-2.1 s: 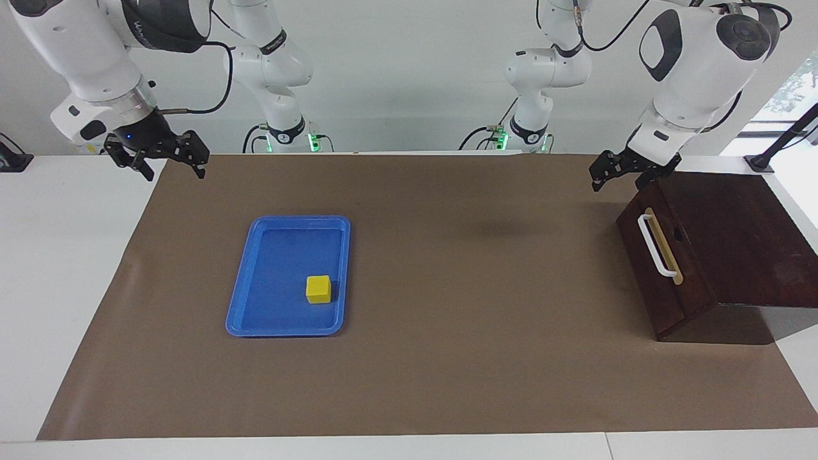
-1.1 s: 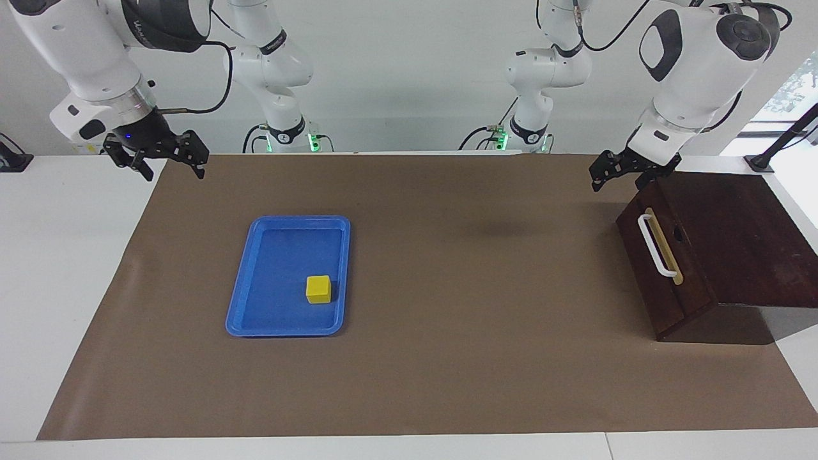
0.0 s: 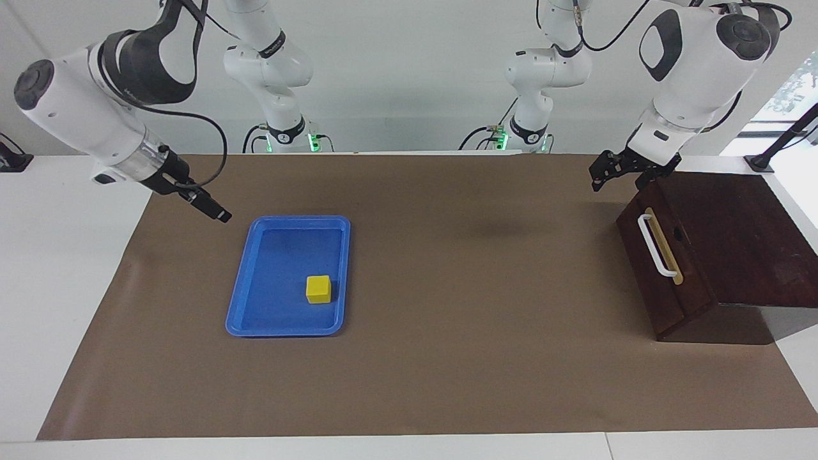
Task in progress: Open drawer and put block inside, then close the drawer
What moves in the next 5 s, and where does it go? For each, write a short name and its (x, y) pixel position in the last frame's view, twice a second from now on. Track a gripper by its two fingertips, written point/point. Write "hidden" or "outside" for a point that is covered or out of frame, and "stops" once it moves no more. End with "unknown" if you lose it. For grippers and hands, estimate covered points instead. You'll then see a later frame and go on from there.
robot's left gripper: (598, 188)/(638, 186) (598, 188)/(638, 186) (598, 188)/(638, 186) (592, 193)/(634, 192) (571, 194)/(617, 197) (577, 204)/(625, 208) (590, 215)/(635, 226) (596, 223)/(639, 231) (590, 227)/(631, 223) (595, 235)/(636, 226) (605, 251)/(646, 242)
robot's right gripper: (205, 199)/(227, 218) (262, 228)/(264, 257) (286, 245)/(285, 277) (298, 259)/(296, 292) (305, 267)/(303, 300) (308, 275)/(307, 309) (309, 277)/(308, 310) (314, 278)/(314, 311) (314, 279)/(313, 312) (317, 284)/(316, 308) (328, 284)/(329, 303)

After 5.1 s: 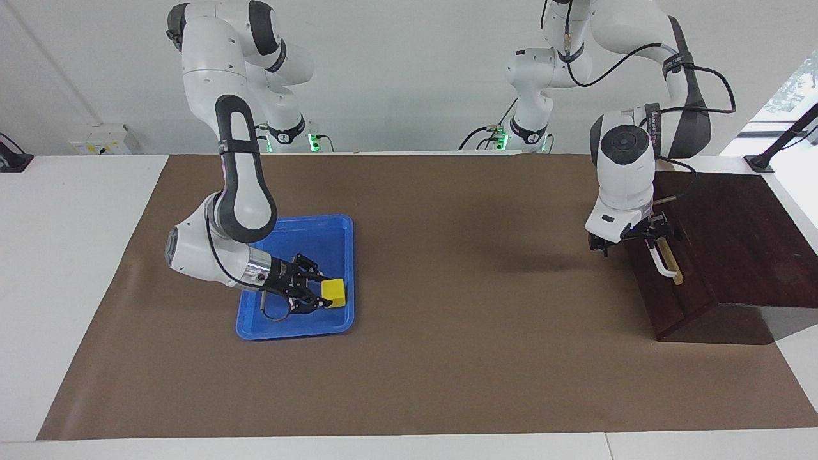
yellow block: (332, 293) (331, 282) (330, 259) (332, 238) (342, 216) stops
wooden drawer with white handle: (708, 252) (708, 252) (708, 252) (708, 252) (708, 252) (705, 252) (694, 252) (689, 251) (685, 250) (677, 250) (670, 250)
robot's left gripper: (607, 253)/(649, 245) (616, 260)/(659, 254) (625, 264)/(668, 259) (625, 264)/(668, 259) (619, 263)/(661, 259) (615, 263)/(656, 259) (605, 264)/(646, 260) (600, 264)/(641, 259) (595, 263)/(635, 258) (588, 261)/(628, 255) (582, 261)/(621, 253)
robot's right gripper: (330, 284)/(331, 303) (330, 275)/(329, 295) (327, 248)/(327, 268) (330, 217)/(331, 237) (340, 204)/(341, 225) (342, 197)/(343, 218) (339, 200)/(340, 222) stops

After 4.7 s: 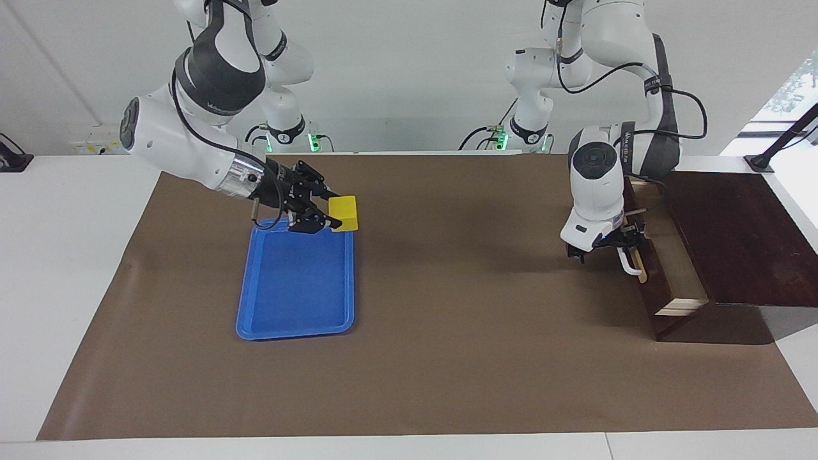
wooden drawer with white handle: (672, 250) (668, 249) (663, 249) (661, 249) stops
robot's left gripper: (584, 261)/(623, 254) (579, 259)/(618, 252) (573, 258)/(612, 250) (570, 258)/(609, 250) (567, 257)/(605, 250) (570, 255)/(610, 246) (571, 256)/(612, 246) (566, 252)/(606, 243) (573, 244)/(609, 233) (583, 243)/(609, 225) (588, 243)/(596, 215)
robot's right gripper: (339, 202)/(340, 224) (337, 203)/(337, 224) (337, 203)/(337, 224) (336, 203)/(337, 224) (336, 203)/(337, 224) (336, 203)/(337, 224) (336, 203)/(337, 224) (336, 203)/(337, 224) (338, 202)/(339, 223) (338, 204)/(339, 226) (360, 206)/(361, 227)

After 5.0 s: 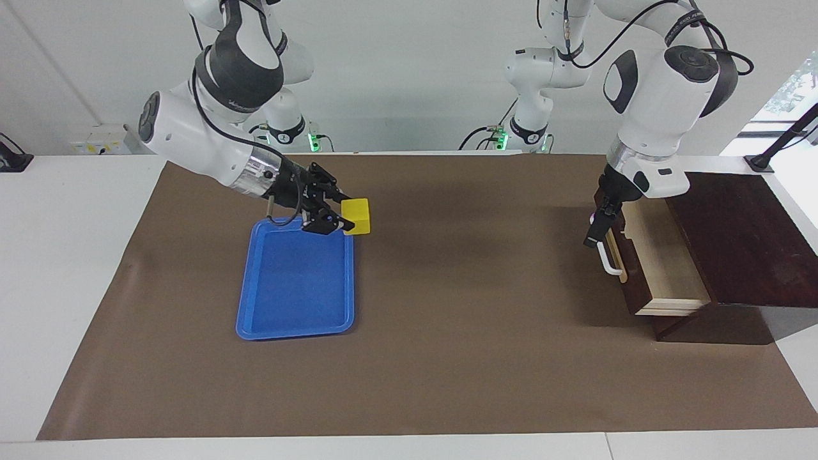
yellow block: (355, 216) (403, 218) (441, 216) (455, 214) (456, 213) (455, 215) (455, 215) (455, 213) (456, 214) (464, 218) (520, 223)
robot's left gripper: (587, 243)/(594, 214) (593, 234)/(579, 201) (548, 221)/(535, 188) (487, 227)/(477, 192) (478, 225)/(469, 191) (468, 226)/(460, 192) (465, 224)/(459, 197) (466, 223)/(462, 202) (465, 222)/(461, 202) (472, 224)/(467, 204) (542, 233)/(535, 211)
robot's right gripper: (362, 206)/(364, 227) (407, 209)/(409, 229) (434, 206)/(435, 225) (451, 202)/(452, 221) (452, 202)/(452, 222) (451, 204)/(452, 223) (452, 203)/(452, 223) (452, 202)/(452, 222) (451, 199)/(452, 225) (443, 198)/(442, 233) (404, 217)/(401, 252)

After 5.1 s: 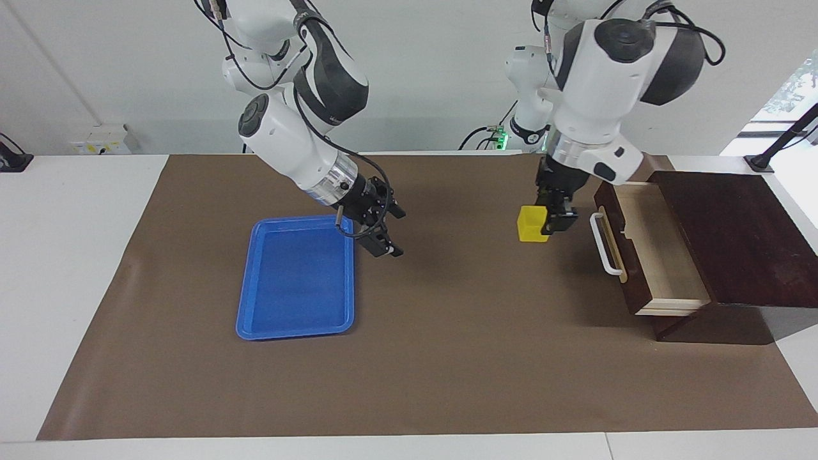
yellow block: (533, 224) (654, 216) (658, 221) (652, 227) (643, 232) stops
robot's left gripper: (565, 231)/(558, 210) (670, 226)/(662, 205) (676, 230)/(668, 210) (666, 236)/(658, 217) (658, 240)/(650, 221) (649, 245)/(641, 227) (649, 244)/(640, 226) (651, 245)/(641, 225) (672, 234)/(656, 203) (611, 230)/(599, 198) (599, 242)/(590, 210)
robot's right gripper: (395, 220)/(393, 254) (304, 227)/(313, 257) (223, 208)/(255, 222) (169, 174)/(215, 177) (154, 137)/(203, 136) (161, 160)/(209, 159) (161, 168)/(209, 167) stops

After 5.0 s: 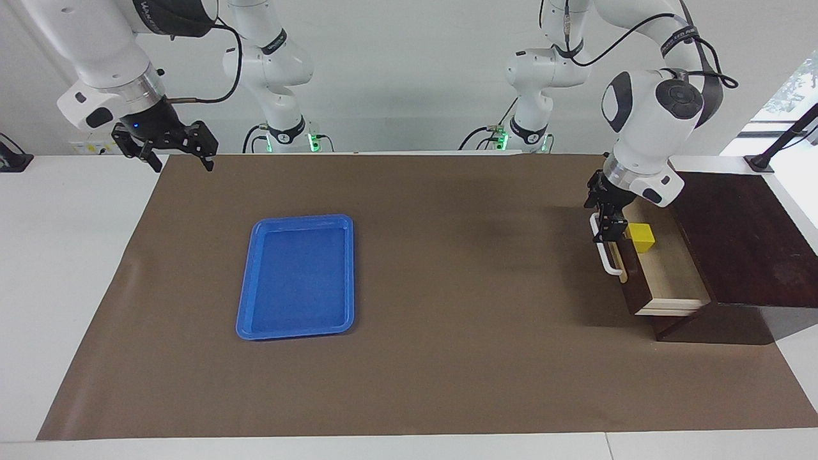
wooden drawer with white handle: (656, 249) (656, 249) (663, 248) (695, 250) (708, 252) stops
robot's left gripper: (599, 241)/(589, 209) (621, 244)/(612, 212) (632, 244)/(624, 213) (664, 242)/(655, 212) (673, 240)/(664, 211) (674, 237)/(669, 207) (675, 222)/(682, 195) (654, 211)/(682, 195) (632, 205)/(668, 195) (613, 200)/(652, 196) (607, 192)/(646, 191)

